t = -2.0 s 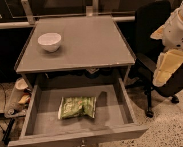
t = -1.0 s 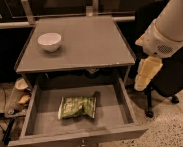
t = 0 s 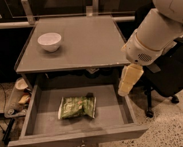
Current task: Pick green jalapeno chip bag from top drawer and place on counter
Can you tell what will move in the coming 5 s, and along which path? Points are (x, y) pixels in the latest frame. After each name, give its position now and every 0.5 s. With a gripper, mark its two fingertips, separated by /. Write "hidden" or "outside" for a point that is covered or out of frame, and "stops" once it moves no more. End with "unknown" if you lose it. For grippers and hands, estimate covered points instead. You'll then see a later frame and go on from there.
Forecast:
robot gripper: (122, 94)/(122, 50) (102, 102)/(104, 61) (85, 106)/(89, 69) (83, 108)/(88, 73) (79, 111)/(83, 79) (77, 112)/(84, 80) (76, 111)/(84, 82) (74, 114)/(82, 85) (71, 116)/(80, 89) (73, 116)/(81, 91) (74, 117)/(81, 94)

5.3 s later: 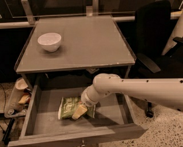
green jalapeno chip bag: (77, 108) (77, 107) (78, 106) (80, 100) (85, 92) (91, 78) (98, 61) (99, 47) (96, 42) (94, 42) (94, 45)
robot gripper: (75, 118)/(81, 96) (75, 113)/(80, 99) (76, 109)/(78, 103) (78, 103)/(80, 98) (83, 96)/(84, 91) (89, 82)/(90, 77) (95, 64)/(96, 58) (97, 50)/(97, 45) (94, 45)/(95, 39) (91, 44)/(92, 38) (91, 46)/(93, 38)

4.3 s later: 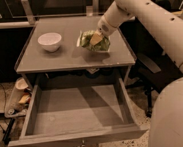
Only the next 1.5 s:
green jalapeno chip bag: (93, 41) (94, 44) (94, 47) (94, 49)
robot gripper: (91, 44)/(92, 38) (91, 45)/(93, 38) (90, 47)/(93, 37) (90, 48)/(93, 37)

